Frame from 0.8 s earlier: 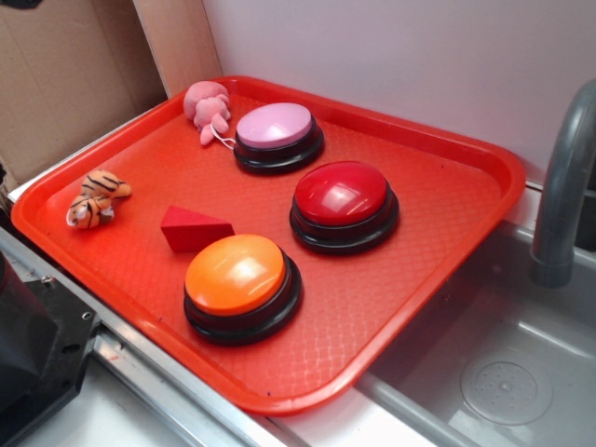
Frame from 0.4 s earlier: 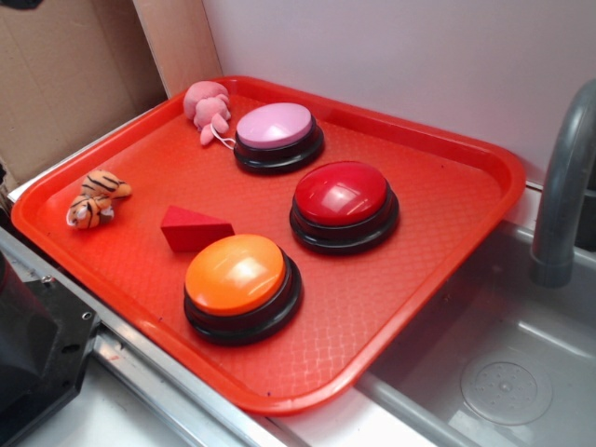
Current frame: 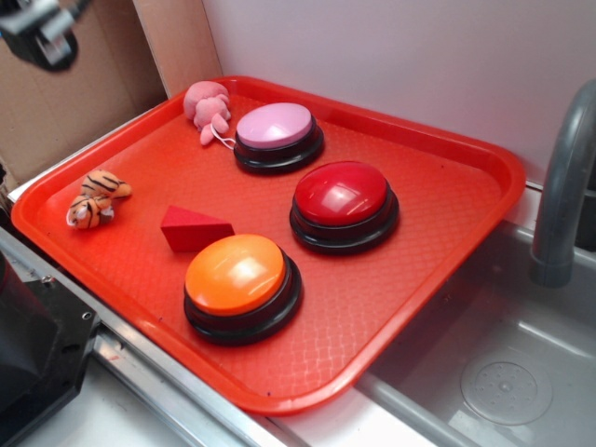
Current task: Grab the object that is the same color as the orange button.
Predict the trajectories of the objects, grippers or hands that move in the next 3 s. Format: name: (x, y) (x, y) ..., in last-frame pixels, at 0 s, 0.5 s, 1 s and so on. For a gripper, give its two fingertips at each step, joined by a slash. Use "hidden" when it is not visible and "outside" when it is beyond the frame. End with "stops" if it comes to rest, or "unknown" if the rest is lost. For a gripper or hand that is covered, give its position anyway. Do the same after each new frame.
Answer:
orange striped plush tiger: (97, 198) (97, 198) (97, 198) (98, 199) (95, 200) (103, 94) (107, 31)
robot's right gripper: (4, 32)/(56, 55) (40, 124)/(98, 147) (64, 188)/(116, 206) (74, 202)/(122, 219) (77, 204)/(112, 215) (63, 126)/(105, 127) outside

